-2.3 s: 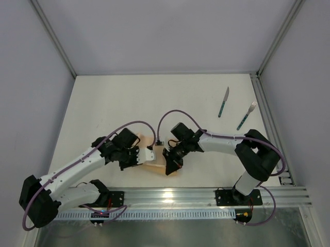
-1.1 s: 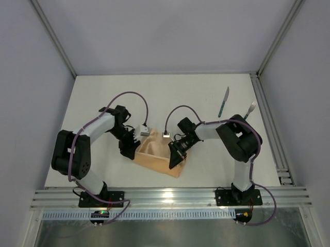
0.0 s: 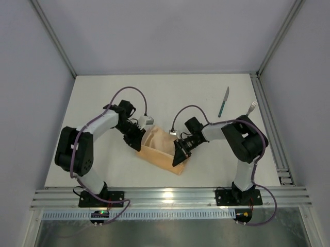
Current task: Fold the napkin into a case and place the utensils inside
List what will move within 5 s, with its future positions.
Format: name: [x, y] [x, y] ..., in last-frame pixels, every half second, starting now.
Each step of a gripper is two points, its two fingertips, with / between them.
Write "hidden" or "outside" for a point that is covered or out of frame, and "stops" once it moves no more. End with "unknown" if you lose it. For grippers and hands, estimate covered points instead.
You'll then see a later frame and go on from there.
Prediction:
peach cloth napkin: [163, 151] [165, 150] [167, 149] [168, 149] [170, 149] [172, 149] [172, 150] [173, 153] [174, 152] [174, 151] [174, 150]
robot's left gripper: [139, 149]/[140, 150] [140, 150]/[143, 155] [143, 151]/[143, 151] [143, 150]/[143, 150] [143, 149]/[143, 150] [143, 148]/[145, 153] [140, 154]/[140, 155] [134, 150]/[138, 154] [143, 143]/[146, 152] [149, 142]/[152, 147] [151, 143]/[151, 143]
robot's right gripper: [173, 165]/[173, 165] [174, 164]/[174, 164] [172, 160]/[175, 158] [158, 151]/[161, 146] [158, 154]/[158, 154] [161, 152]/[161, 152] [158, 159]/[158, 159] [164, 158]/[164, 158] [165, 156]/[165, 156] stops

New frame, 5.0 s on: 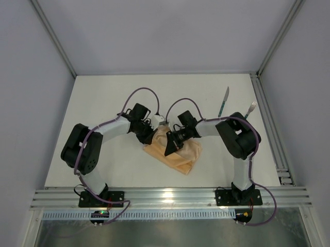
peach cloth napkin: [173, 150] [177, 145] [176, 145] [176, 144] [174, 144] [173, 144] [171, 144] [169, 145] [167, 146] stops
robot's left gripper: [151, 143]/[151, 143] [154, 140]/[154, 140] [153, 142]/[153, 142] [154, 139]/[154, 139] [153, 141]/[153, 141] [153, 140]/[153, 141] [150, 143]/[150, 143] [147, 145]/[147, 145] [144, 151]/[144, 151] [143, 152]/[144, 154] [147, 139]/[148, 140]
robot's right gripper: [165, 155]/[165, 155] [170, 150]/[174, 147] [173, 135]/[173, 135] [170, 137]/[170, 137] [171, 137]/[171, 137] [172, 141]/[172, 141] [181, 152]/[181, 152] [180, 153]/[180, 153] [178, 153]/[178, 153] [181, 153]/[181, 153] [181, 153]/[181, 153]

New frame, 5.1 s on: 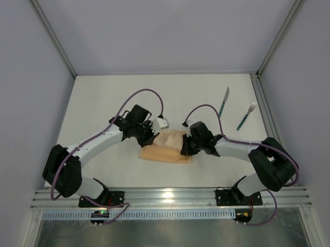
peach cloth napkin: [167, 147] [166, 147] [166, 147] [166, 147] [164, 146] [164, 146] [162, 147] [160, 148] [160, 148] [160, 151] [160, 154]
robot's left gripper: [151, 143]/[152, 144] [147, 154]/[147, 155] [147, 154]/[148, 155] [147, 154]/[147, 155] [141, 128]/[147, 134] [143, 129]/[149, 132] [148, 134]/[149, 135] [147, 141]/[147, 141] [151, 148]/[151, 148] [152, 165]/[152, 165] [152, 170]/[152, 170]
robot's right gripper: [181, 153]/[181, 153] [180, 153]/[180, 153] [170, 152]/[170, 152] [169, 159]/[169, 159] [169, 159]/[169, 159] [170, 159]/[170, 159] [170, 159]/[170, 159] [170, 158]/[170, 158] [168, 157]/[168, 157] [168, 155]/[168, 155] [171, 152]/[171, 152]

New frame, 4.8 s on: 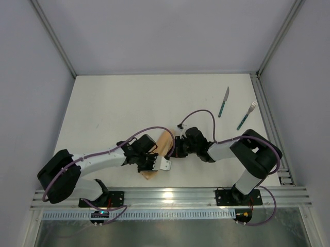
robot's left gripper: [152, 170]/[152, 170] [152, 170]/[152, 170] [152, 170]/[152, 170] [152, 170]/[152, 170] [152, 169]/[152, 169] [148, 166]/[148, 167] [142, 163]/[142, 164] [135, 164]/[134, 173] [148, 150]/[150, 161] [147, 169]/[147, 173] [147, 167]/[146, 173]
robot's right gripper: [167, 154]/[167, 154] [176, 144]/[180, 143] [169, 131]/[176, 130] [167, 136]/[172, 134] [170, 136]/[170, 136] [173, 144]/[174, 144] stops

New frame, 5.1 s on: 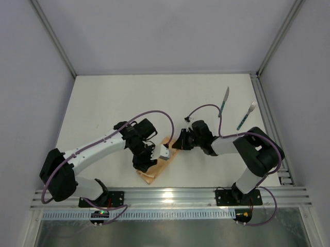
robot's left gripper: [147, 167]/[146, 172] [145, 172]/[144, 173] [151, 179]/[151, 180] [155, 172]/[152, 180] [168, 143]/[169, 155] [169, 155]/[171, 166] [168, 157]/[170, 168] [168, 159]/[168, 160] [168, 159]/[169, 166] [172, 156]/[174, 167] [169, 163]/[170, 165]
robot's right gripper: [173, 146]/[174, 146] [173, 146]/[174, 146] [173, 146]/[174, 146] [175, 147]/[175, 147] [175, 148]/[175, 148] [175, 151]/[175, 151] [176, 152]/[176, 152] [175, 151]/[176, 151] [177, 155]/[177, 155] stops

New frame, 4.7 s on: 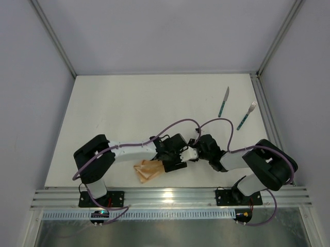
peach cloth napkin: [160, 164] [160, 162] [153, 147] [150, 148] [150, 149] [150, 149] [150, 149] [149, 148] [149, 148] [148, 147] [145, 145]
robot's left gripper: [170, 158]/[173, 170] [168, 162]/[168, 162] [154, 147]/[154, 154] [157, 149]/[159, 157] [159, 149]/[160, 154] [159, 147]/[160, 152] [158, 148]/[160, 153] [159, 149]/[161, 154] [160, 150]/[160, 150] [158, 146]/[158, 146] [154, 149]/[154, 149]
robot's right gripper: [178, 154]/[178, 154] [178, 154]/[178, 155] [169, 148]/[169, 148] [165, 148]/[165, 148] [165, 148]/[165, 148] [165, 148]/[165, 148] [165, 148]/[166, 148] [165, 148]/[165, 148] [165, 148]/[165, 148] [163, 146]/[165, 147] [173, 145]/[177, 146]

